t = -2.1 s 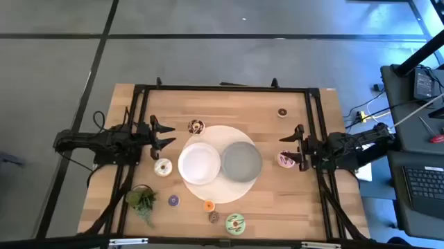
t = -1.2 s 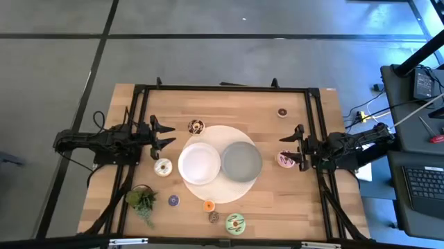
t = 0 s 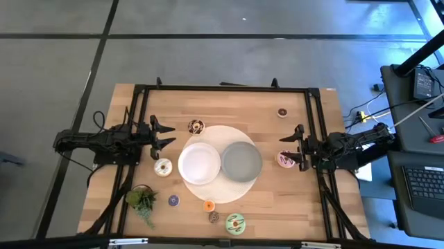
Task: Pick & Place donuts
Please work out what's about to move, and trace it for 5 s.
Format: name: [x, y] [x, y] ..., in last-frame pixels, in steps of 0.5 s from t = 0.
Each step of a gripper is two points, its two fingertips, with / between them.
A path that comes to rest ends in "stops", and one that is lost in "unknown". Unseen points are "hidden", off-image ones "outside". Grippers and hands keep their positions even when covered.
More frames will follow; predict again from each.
chocolate donut with white drizzle: [196, 127] [196, 127] [196, 127] [196, 127] [196, 127] [196, 127] [196, 127] [196, 127] [197, 127] [198, 128] [199, 138]
robot's left gripper: [176, 130]/[176, 138] [176, 130]/[176, 138] [176, 130]/[176, 138] [176, 130]/[176, 138] [176, 130]/[176, 138] [171, 113]/[175, 118] [182, 110]/[189, 113] [190, 120]/[196, 123] [190, 123]/[196, 126] [193, 125]/[195, 126] [195, 136]/[196, 138]

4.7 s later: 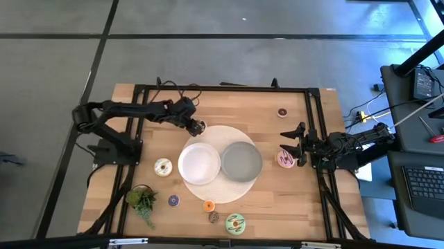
chocolate donut with white drizzle: [198, 128] [199, 144] [201, 157] [207, 162] [211, 163] stops
robot's left gripper: [195, 124]/[196, 125] [196, 145]/[197, 146] [195, 155]/[196, 156] [207, 160]/[208, 161] [210, 158]/[211, 160] [210, 156]/[211, 160] [208, 157]/[209, 162] [185, 151]/[189, 155] [164, 156]/[170, 160] [159, 160]/[164, 164] [154, 161]/[160, 164]

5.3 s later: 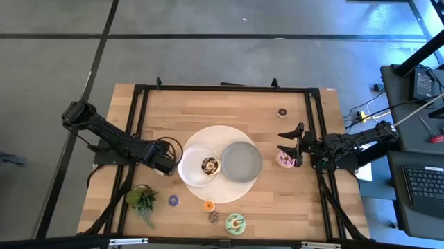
chocolate donut with white drizzle: [210, 166] [210, 166] [211, 166] [216, 166] [221, 166] stops
white frosted donut: [163, 167] [164, 167] [168, 167] [183, 164] [199, 162] [201, 168] stops
white plate: [199, 166] [199, 166] [200, 166] [205, 166] [210, 165] stops
gray plate: [241, 162] [241, 162] [242, 162] [247, 161] [252, 160] stops
robot's left gripper: [159, 162]/[165, 165] [161, 163]/[166, 166] [163, 164]/[165, 166] [173, 157]/[174, 158] [200, 156]/[201, 157] [200, 164]/[201, 164] [200, 164]/[201, 166] [199, 163]/[201, 167] [197, 162]/[200, 168] [195, 156]/[199, 162] [204, 123]/[208, 129]
robot's right gripper: [277, 146]/[278, 135] [277, 146]/[278, 135] [277, 145]/[278, 135] [277, 145]/[278, 134] [277, 144]/[279, 133] [277, 144]/[279, 133] [277, 144]/[279, 133] [277, 144]/[279, 133] [277, 144]/[279, 133] [277, 142]/[279, 131] [283, 123]/[290, 115]

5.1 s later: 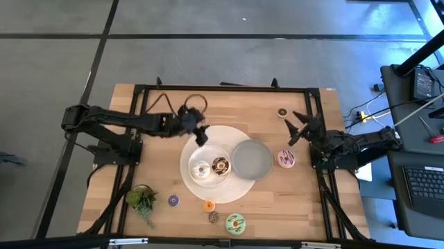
robot's left gripper: [205, 118]/[209, 125] [208, 108]/[213, 114] [208, 116]/[213, 123] [215, 133]/[218, 141] [215, 139]/[218, 147] stops
robot's right gripper: [285, 118]/[293, 111] [287, 115]/[296, 110] [278, 126]/[283, 119] [270, 138]/[273, 129] [278, 118]/[287, 113] [285, 109]/[292, 107] [284, 112]/[289, 109] [283, 112]/[287, 110] [281, 113]/[282, 113] [258, 136]/[258, 135] [253, 152]/[253, 151]

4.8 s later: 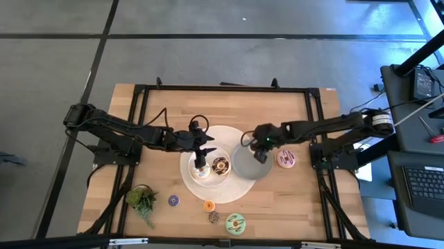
robot's left gripper: [214, 140]/[216, 148] [214, 140]/[216, 148] [214, 140]/[216, 148] [214, 140]/[216, 148] [208, 158]/[208, 166] [185, 181]/[187, 188] [175, 190]/[174, 199] [174, 193]/[173, 202] [175, 194]/[176, 202] [176, 195]/[176, 203] [176, 198]/[176, 200]
robot's right gripper: [253, 147]/[254, 146] [251, 154]/[251, 153] [250, 155]/[252, 152] [251, 156]/[254, 151] [249, 150]/[251, 144] [249, 149]/[251, 143] stops

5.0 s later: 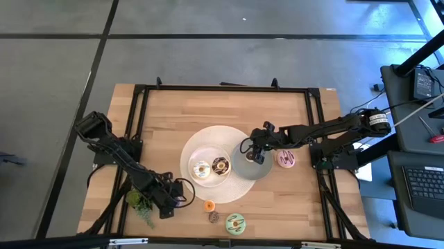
small purple donut: [176, 202] hidden [213, 151] [217, 147] [221, 143] [225, 140] [236, 149] [247, 158] [254, 164] stops
robot's left gripper: [176, 198]/[176, 200] [189, 190]/[189, 191] [213, 147]/[213, 147] [219, 136]/[220, 137] [223, 135]/[224, 136] [225, 136]/[225, 137] [223, 135]/[224, 137] [205, 132]/[212, 138] stops
robot's right gripper: [249, 146]/[252, 140] [239, 143]/[241, 137] [231, 149]/[231, 141] [229, 146]/[231, 139] [229, 144]/[230, 137] [228, 142]/[229, 138] [229, 139]/[229, 139] [246, 149]/[247, 149] [256, 168]/[256, 167] stops

